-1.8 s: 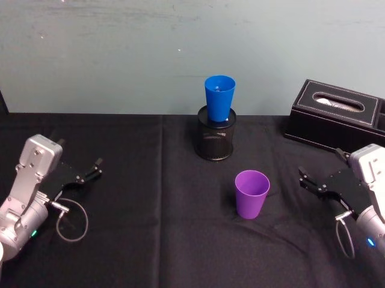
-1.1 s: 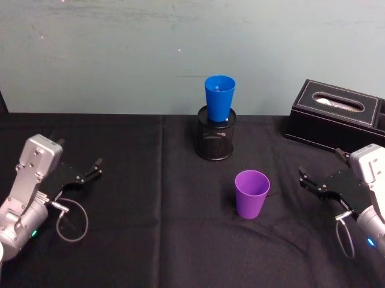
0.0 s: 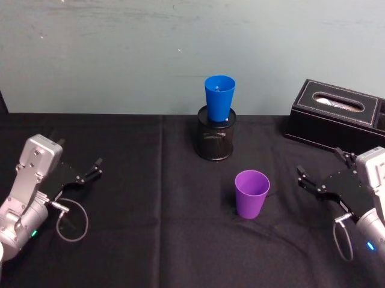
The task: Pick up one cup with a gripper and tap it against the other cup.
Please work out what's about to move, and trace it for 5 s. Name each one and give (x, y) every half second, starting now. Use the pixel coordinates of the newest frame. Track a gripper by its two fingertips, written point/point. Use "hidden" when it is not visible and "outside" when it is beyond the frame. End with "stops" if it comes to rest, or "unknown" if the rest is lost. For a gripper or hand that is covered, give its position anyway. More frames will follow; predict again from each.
robot's right gripper: (300, 171)/(335, 153) (291, 178)/(327, 161) (285, 194)/(321, 177) (263, 204)/(297, 186) (250, 208)/(282, 188) (244, 206)/(274, 186) (239, 199)/(268, 179) (237, 195)/(265, 176) (233, 194)/(261, 175) (234, 193)/(259, 176) (236, 191)/(257, 177)

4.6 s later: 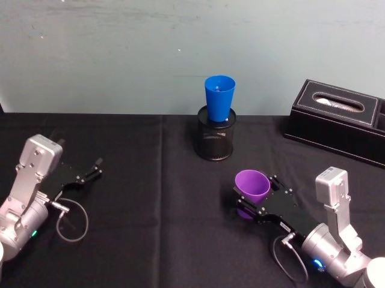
purple plastic cup: (251, 194) (251, 193) (251, 193) (251, 193) (252, 191) (252, 184) (260, 175) (266, 165) (263, 150) (258, 134) (254, 120)
robot's right gripper: (235, 192)/(258, 176) (236, 191)/(257, 177) (236, 191)/(257, 177) (236, 191)/(257, 177) (237, 190)/(258, 176) (237, 181)/(258, 167) (246, 174)/(269, 161) (250, 161)/(273, 148) (248, 146)/(271, 133) (242, 128)/(264, 115) (238, 114)/(260, 101)

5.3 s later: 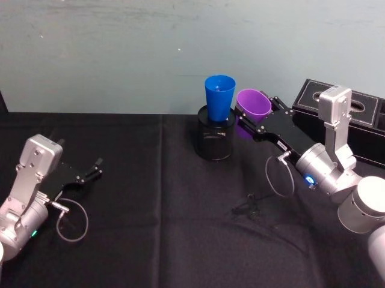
purple plastic cup: (252, 113) (245, 109) (241, 106) (239, 104) (238, 103) (238, 103) (238, 103) (241, 109) (243, 115) (245, 119) (246, 123)
robot's right gripper: (237, 110)/(258, 97) (230, 105)/(250, 92) (226, 102)/(247, 89) (225, 101)/(244, 87) (223, 100)/(242, 86) (222, 97)/(241, 83) (223, 100)/(243, 86) (228, 106)/(248, 92) (230, 114)/(250, 99) (231, 123)/(252, 108) (231, 122)/(252, 108)

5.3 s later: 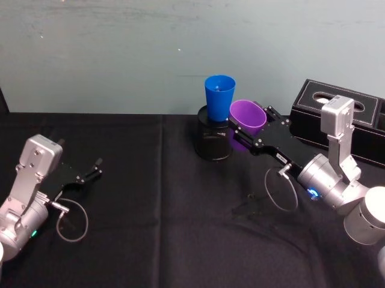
purple plastic cup: (247, 125) (247, 125) (247, 125) (248, 133) (249, 144) (250, 155) (249, 171) (249, 185) (248, 191) stops
robot's right gripper: (231, 122)/(251, 108) (231, 122)/(251, 107) (231, 122)/(251, 107) (231, 122)/(251, 107) (232, 137)/(252, 123) (235, 152)/(256, 138) (233, 170)/(254, 155) (234, 182)/(254, 168) (233, 188)/(253, 174) (233, 189)/(252, 175) (230, 191)/(256, 173)

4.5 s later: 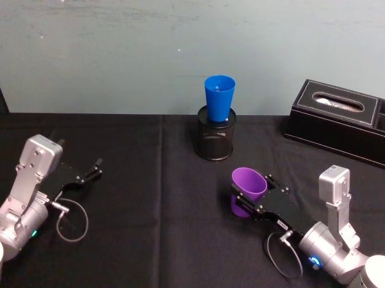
robot's right gripper: (233, 189)/(252, 175) (230, 191)/(256, 173) (230, 191)/(257, 173) (229, 191)/(256, 173) (228, 187)/(256, 168) (228, 181)/(256, 161) (228, 169)/(258, 150) (228, 169)/(258, 150) (235, 168)/(266, 150) (260, 165)/(294, 151) (274, 169)/(308, 158)

